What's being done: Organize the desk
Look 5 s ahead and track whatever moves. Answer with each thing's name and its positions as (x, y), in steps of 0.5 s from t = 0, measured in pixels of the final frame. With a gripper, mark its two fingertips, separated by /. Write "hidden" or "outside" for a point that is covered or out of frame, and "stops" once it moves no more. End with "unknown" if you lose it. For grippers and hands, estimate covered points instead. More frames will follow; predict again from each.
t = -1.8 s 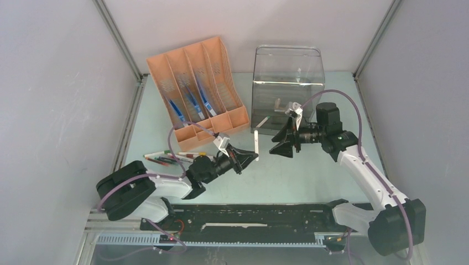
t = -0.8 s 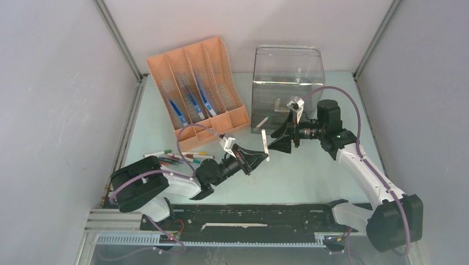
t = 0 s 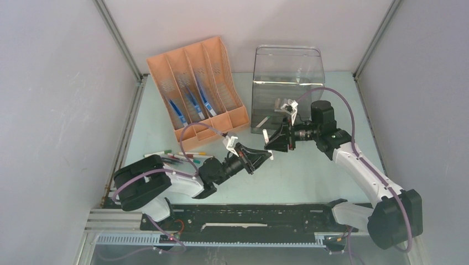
white marker: (268, 144) (268, 146) (278, 144) (286, 128) hidden hidden hidden hidden (281, 127) stops
robot's left gripper: (271, 153)/(271, 153) (269, 152)/(271, 155) (247, 156)/(257, 167) (216, 150)/(230, 156) (208, 158)/(225, 162) (208, 159)/(224, 163) (208, 160)/(224, 164) (208, 163)/(224, 165) (201, 162)/(217, 159) (196, 163)/(212, 156) (197, 163)/(212, 155)
robot's right gripper: (264, 147)/(265, 144) (265, 146)/(265, 146) (275, 144)/(275, 144) (286, 125)/(286, 125) (284, 120)/(284, 120) (286, 117)/(286, 117) (282, 122)/(284, 116) (278, 132)/(283, 120) (275, 152)/(278, 137) stops

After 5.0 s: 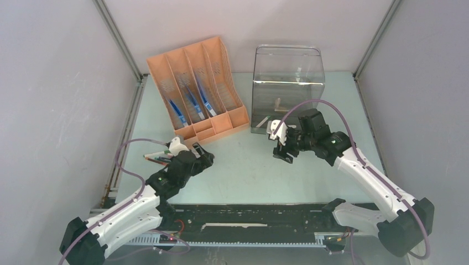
robot's left gripper: (197, 163)/(212, 155) (201, 163)/(213, 154) (201, 162)/(210, 154) (204, 162)/(210, 157) (204, 163)/(210, 157) (203, 161)/(210, 153) (204, 159)/(210, 153) (201, 159)/(211, 150) (204, 156)/(214, 147) (205, 158)/(211, 151) (207, 166)/(212, 162)

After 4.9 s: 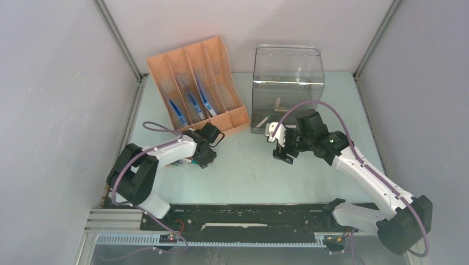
white marker with brown cap: hidden hidden hidden (195, 156) (194, 156) (200, 158) (206, 161) hidden hidden hidden (229, 158)
white marker with yellow cap: hidden hidden hidden (192, 151) (192, 151) (199, 150) (207, 149) hidden hidden hidden hidden
robot's left gripper: (207, 165)/(211, 161) (203, 171)/(211, 165) (202, 168)/(212, 162) (202, 162)/(210, 155) (200, 159)/(209, 151) (202, 159)/(205, 156) (214, 167)/(215, 166) (230, 170)/(231, 170) (216, 168)/(228, 169) (218, 161)/(227, 162) (219, 161)/(229, 161)

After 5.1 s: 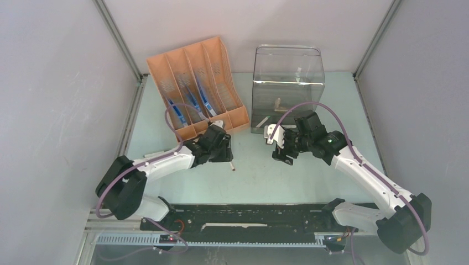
white marker with brown cap: (229, 158) (229, 158) (227, 158) (233, 150) (239, 141) (245, 137) (250, 136) (251, 136) (268, 135) hidden (286, 125)
robot's left gripper: (222, 157)/(232, 157) (225, 158)/(232, 158) (228, 159)/(229, 159) (232, 151)/(232, 151) (243, 142)/(243, 142) (245, 138)/(245, 138) (252, 139)/(252, 139) (250, 138)/(255, 140) (223, 138)/(240, 143) (210, 151)/(229, 156) (208, 153)/(227, 157)
robot's right gripper: (274, 158)/(276, 142) (274, 158)/(276, 142) (274, 158)/(276, 142) (272, 161)/(273, 144) (262, 157)/(265, 141) (253, 151)/(258, 140) (249, 152)/(253, 144) (251, 147)/(251, 147) (270, 139)/(270, 139) (298, 122)/(298, 122) (297, 123)/(303, 116)

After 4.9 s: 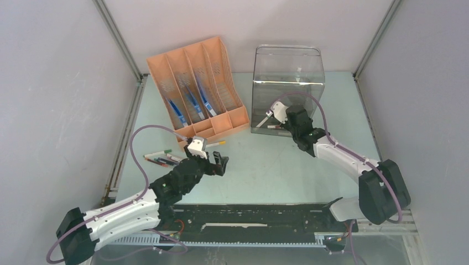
white marker with yellow cap: (213, 145) (213, 145) (213, 145) (213, 145) hidden (219, 156) (225, 162) (236, 158) (248, 147) (253, 141) (254, 140)
robot's left gripper: (208, 152)/(227, 157) (206, 150)/(225, 153) (211, 145)/(229, 150) (209, 141)/(226, 148) (215, 144)/(225, 147) (222, 149)/(226, 150) (231, 154)/(231, 154) (238, 149)/(238, 149) (249, 137)/(249, 137) (255, 130)/(255, 130) (253, 129)/(255, 130)
robot's right gripper: (298, 123)/(303, 116) (288, 133)/(294, 124) (285, 139)/(290, 130) (286, 139)/(292, 130) (287, 140)/(293, 130) (287, 140)/(292, 131) (280, 147)/(285, 137) (261, 157)/(263, 146) (256, 154)/(260, 145) (251, 147)/(256, 140) (250, 145)/(250, 145)

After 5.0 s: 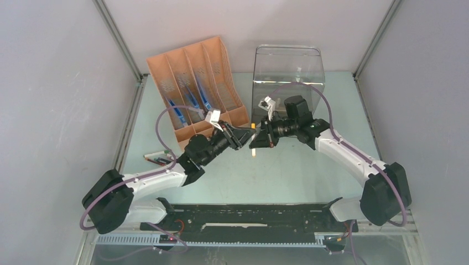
white marker with yellow cap: (254, 140) (267, 139) hidden hidden hidden (289, 123) hidden hidden hidden hidden hidden
robot's left gripper: (253, 129)/(255, 130) (217, 123)/(235, 126) (208, 131)/(227, 132) (206, 133)/(225, 134) (206, 133)/(224, 134) (205, 134)/(223, 134) (205, 137)/(222, 136) (202, 143)/(218, 138) (191, 155)/(205, 145) (184, 157)/(194, 149) (184, 160)/(193, 152)
robot's right gripper: (250, 145)/(250, 145) (258, 149)/(258, 149) (284, 133)/(284, 133) (295, 122)/(295, 122) (296, 117)/(296, 117) (291, 121)/(298, 115) (288, 125)/(295, 119) stops

